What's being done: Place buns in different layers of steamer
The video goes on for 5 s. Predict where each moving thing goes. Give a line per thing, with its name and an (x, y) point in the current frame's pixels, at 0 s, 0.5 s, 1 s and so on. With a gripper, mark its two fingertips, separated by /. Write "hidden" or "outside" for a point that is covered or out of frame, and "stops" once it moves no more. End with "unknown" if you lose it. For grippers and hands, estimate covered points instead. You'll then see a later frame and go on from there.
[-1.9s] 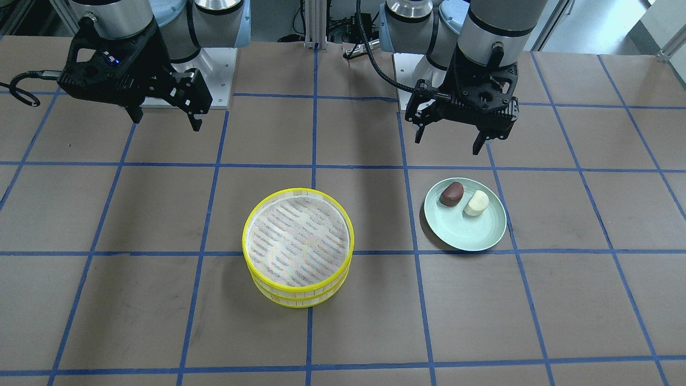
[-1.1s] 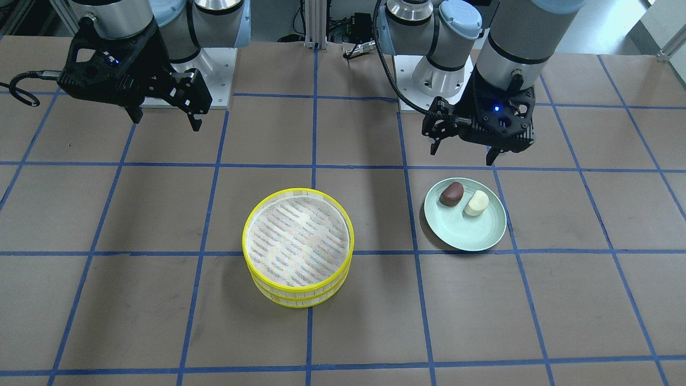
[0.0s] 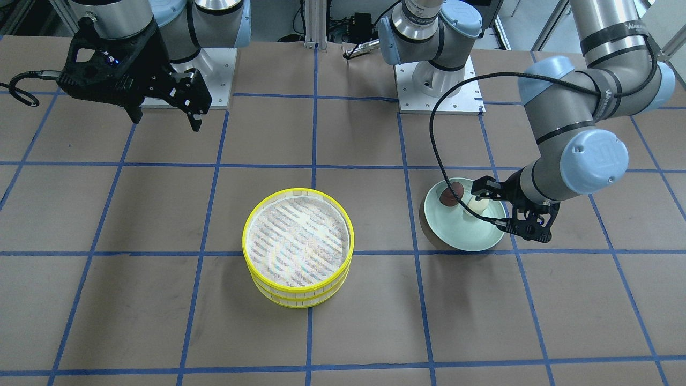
robot's left gripper: (519, 207)/(480, 196) (509, 216)/(474, 200) (508, 216)/(475, 200) (503, 214)/(471, 198) (499, 215)/(469, 200) (496, 215)/(468, 202) (493, 214)/(467, 201) (489, 211)/(464, 199) (483, 208)/(468, 201) (485, 211)/(481, 208) (504, 215)/(499, 213)
robot's right gripper: (196, 129)/(141, 121) (195, 129)/(141, 121) (194, 129)/(140, 121) (194, 129)/(140, 121) (194, 129)/(140, 121) (200, 136)/(147, 127) (239, 196)/(190, 188) (257, 225)/(212, 217) (260, 236)/(220, 229) (252, 238)/(232, 235) (247, 238)/(238, 236)

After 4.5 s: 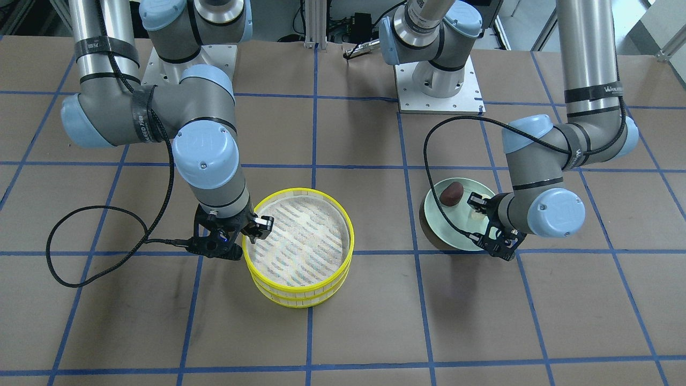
yellow-rimmed steamer layer: (298, 242) (296, 242) (293, 242) (279, 236) (232, 212) (190, 190) (162, 175) (161, 173) (162, 173) (164, 175) (195, 195)
white bun: (477, 211) (467, 209) (457, 207) (443, 206) (416, 209) (369, 221) (315, 238) (293, 248) (285, 263) (276, 280) (272, 282)
robot's left gripper: (484, 210)/(480, 208) (503, 215)/(498, 213) (489, 208)/(484, 206) (452, 199)/(448, 197) (433, 201)/(428, 200) (379, 220)/(374, 219) (314, 239)/(310, 237) (300, 249)/(294, 247) (312, 254)/(287, 245) (326, 258)/(289, 246) (380, 252)/(339, 240)
robot's right gripper: (253, 238)/(231, 234) (247, 238)/(237, 236) (243, 237)/(239, 237) (235, 227)/(231, 226) (188, 201)/(183, 201) (124, 172)/(119, 171) (101, 160)/(96, 159) (102, 158)/(96, 157) (103, 159)/(98, 159) (105, 161)/(100, 160) (114, 167)/(109, 166)

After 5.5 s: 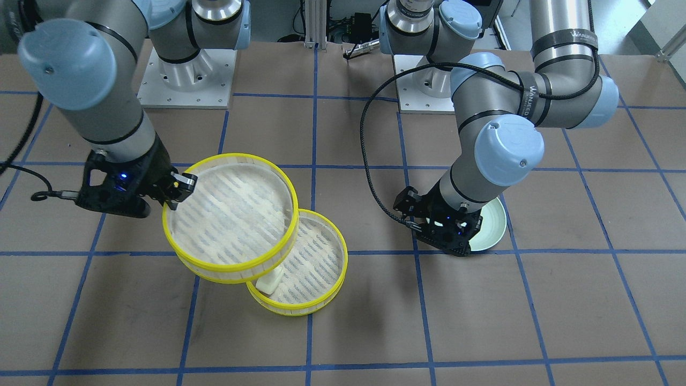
yellow-rimmed steamer layer: (232, 218) (270, 237) (291, 247) stops
brown bun: hidden (449, 196) (449, 196) (449, 196) (449, 197) (448, 197) (449, 198) (464, 207) (459, 215) (436, 222) (399, 224)
robot's left gripper: (441, 236)/(401, 220) (474, 222)/(440, 200) (478, 209)/(448, 188) (473, 204)/(445, 184) (471, 200)/(443, 181) (463, 198)/(445, 185) (454, 194)/(450, 191) (468, 203)/(464, 200) (473, 212)/(469, 211) (436, 213)/(432, 212) (389, 214)/(385, 212)
robot's right gripper: (172, 202)/(167, 202) (225, 232)/(221, 231) (239, 237)/(235, 237) (242, 238)/(238, 237) (243, 237)/(239, 237) (243, 238)/(239, 237) (243, 238)/(239, 238) (242, 239)/(238, 239) (242, 241)/(238, 240) (243, 240)/(237, 239) (247, 240)/(232, 238)

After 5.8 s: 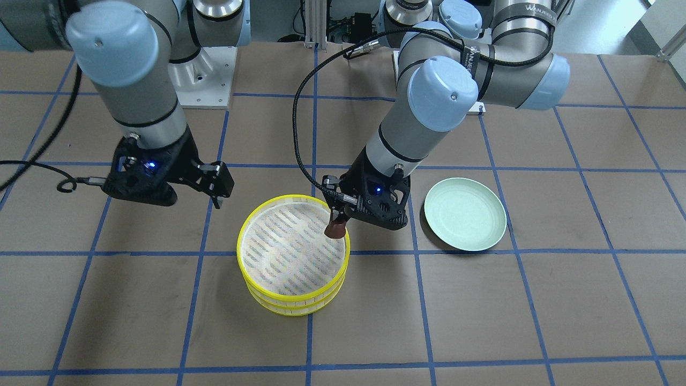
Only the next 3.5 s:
brown bun: (336, 228) (307, 241) (290, 246) (301, 263) (313, 280) stops
robot's left gripper: (333, 225)/(329, 223) (306, 241)/(301, 240) (320, 246)/(285, 238) (327, 243)/(283, 233) (365, 219)/(318, 208) (413, 165)/(364, 156) (441, 140)/(391, 134) (448, 137)/(398, 128)
robot's right gripper: (205, 189)/(155, 182) (188, 156)/(136, 149) (189, 145)/(136, 138) (190, 146)/(137, 140) (198, 158)/(146, 153) (205, 167)/(154, 162) (205, 171)/(154, 166) (200, 165)/(148, 160)

